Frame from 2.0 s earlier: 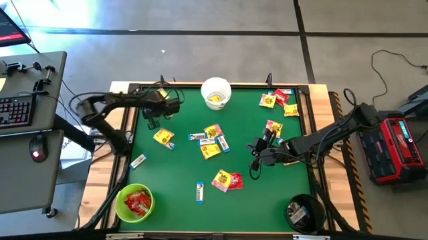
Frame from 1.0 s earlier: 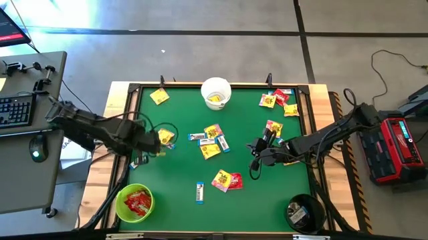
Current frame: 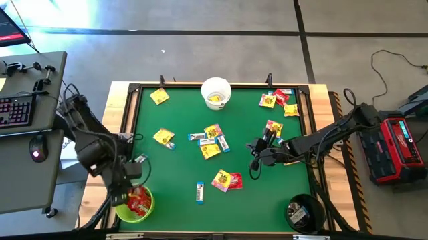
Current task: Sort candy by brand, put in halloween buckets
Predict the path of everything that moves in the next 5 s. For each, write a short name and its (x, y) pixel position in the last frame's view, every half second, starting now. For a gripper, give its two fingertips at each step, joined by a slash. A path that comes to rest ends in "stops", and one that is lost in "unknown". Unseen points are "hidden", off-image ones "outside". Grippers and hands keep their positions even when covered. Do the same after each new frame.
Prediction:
robot's left gripper: (127, 191)/(127, 191) (125, 200)/(125, 200) (127, 199)/(128, 202) (125, 199)/(125, 202) (139, 188)/(139, 189) (139, 201)/(139, 201) (140, 204)/(140, 204) (155, 197)/(155, 197) (179, 189)/(179, 189) (193, 174)/(193, 174) (209, 171)/(209, 171)
robot's right gripper: (245, 145)/(245, 145) (245, 145)/(245, 145) (244, 147)/(244, 147) (244, 148)/(244, 147) (245, 148)/(245, 147) (245, 147)/(245, 147) (246, 149)/(246, 149) (245, 165)/(245, 160) (241, 176)/(242, 170) (239, 175)/(239, 172) (239, 170)/(239, 170)

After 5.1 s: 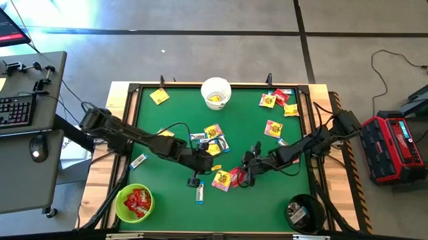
red candy packet: (237, 177) (235, 167) (236, 167) (234, 167) (233, 165) (233, 165) (233, 165) (233, 166) (229, 166) (214, 167) (180, 183)
robot's left gripper: (212, 170)/(212, 170) (224, 162)/(224, 164) (229, 156)/(229, 159) (230, 150)/(232, 153) (228, 155)/(230, 159) (229, 157)/(231, 161) (230, 161)/(232, 165) (231, 164)/(231, 166) (228, 163)/(228, 163) (211, 163)/(211, 163) (176, 181)/(176, 181)
robot's right gripper: (239, 166)/(239, 166) (236, 158)/(236, 157) (243, 169)/(243, 168) (241, 172)/(241, 172) (240, 169)/(240, 169) (240, 169)/(240, 169) (240, 169)/(240, 169) (239, 169)/(239, 169) (239, 169)/(240, 168) (244, 166)/(244, 163) (243, 164)/(244, 161)

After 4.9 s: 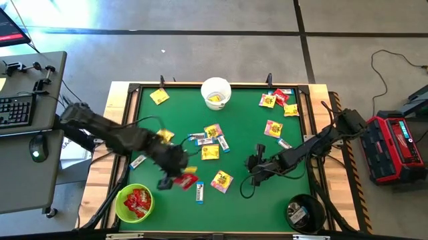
red candy packet: (186, 180) (154, 197) (140, 200) (137, 200) (140, 199) (141, 199) hidden (139, 198) stops
robot's left gripper: (182, 178)/(182, 178) (150, 195)/(150, 195) (130, 206)/(130, 206) (132, 201)/(132, 201) (128, 199)/(129, 203) (138, 196)/(139, 199) (160, 186)/(160, 186) (190, 170)/(190, 170) (209, 155)/(209, 155) (215, 158)/(215, 158) (215, 157)/(215, 157)
robot's right gripper: (244, 164)/(244, 162) (243, 161)/(243, 159) (243, 161)/(243, 159) (242, 158)/(243, 156) (242, 158)/(242, 156) (243, 156)/(243, 154) (254, 135)/(254, 135) (266, 112)/(266, 112) (281, 100)/(282, 100) (279, 98)/(286, 98) (279, 94)/(283, 94)

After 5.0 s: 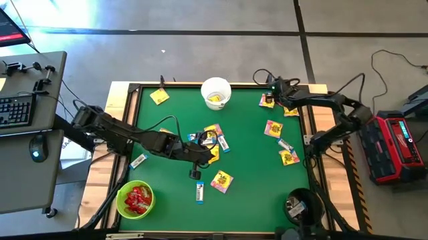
red candy packet: hidden hidden (280, 98) (280, 99) (281, 104) (282, 109) hidden hidden (242, 172) stops
black bucket: (304, 208) (304, 201) (304, 194) stops
yellow candy packet: (291, 110) (291, 110) (291, 110) (291, 110) (291, 114) (292, 118) stops
robot's left gripper: (215, 157)/(215, 157) (215, 157)/(215, 157) (214, 158)/(214, 158) (214, 158)/(214, 158) (213, 158)/(213, 158) (209, 158)/(209, 158) (209, 158)/(209, 158) (206, 161)/(206, 161) (214, 161)/(214, 161) (228, 161)/(228, 162) (231, 160)/(232, 164)
robot's right gripper: (279, 94)/(283, 94) (279, 90)/(280, 90) (279, 93)/(279, 93) (281, 94)/(281, 94) (282, 102)/(282, 102) (273, 113)/(273, 113) (255, 126)/(255, 126) (244, 158)/(244, 158) (248, 166)/(248, 166) (254, 176)/(254, 176) (249, 172)/(249, 172)

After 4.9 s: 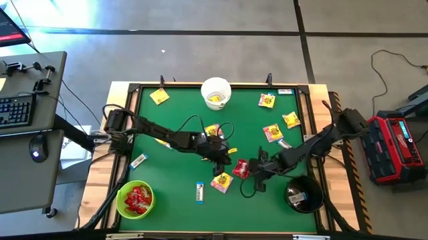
red candy packet: (242, 169) (240, 168) (238, 166) (238, 166) (237, 165) (235, 164) (234, 162) (217, 163) (185, 180) (157, 197) (149, 198)
robot's left gripper: (231, 161)/(231, 163) (229, 159)/(231, 163) (232, 160)/(234, 164) (232, 160)/(234, 165) (233, 161)/(235, 165) (233, 162)/(234, 165) (233, 160)/(233, 160) (218, 156)/(218, 157) (181, 172)/(181, 173) (143, 196)/(143, 196) (131, 196)/(131, 196)
robot's right gripper: (250, 173)/(250, 173) (243, 169)/(243, 169) (243, 169)/(243, 169) (246, 171)/(246, 171) (243, 170)/(243, 170) (242, 166)/(242, 166) (243, 166)/(243, 166) (246, 166)/(246, 166) (245, 163)/(245, 163) stops

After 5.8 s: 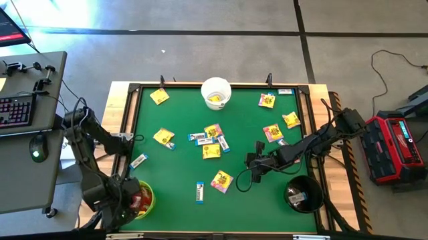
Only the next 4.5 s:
robot's left gripper: (129, 199)/(130, 201) (128, 198)/(130, 202) (130, 196)/(131, 200) (142, 189)/(142, 191) (157, 179)/(157, 180) (170, 167)/(170, 168) (192, 161)/(192, 162) (199, 154)/(199, 155) (206, 155)/(206, 158) (208, 154)/(208, 160)

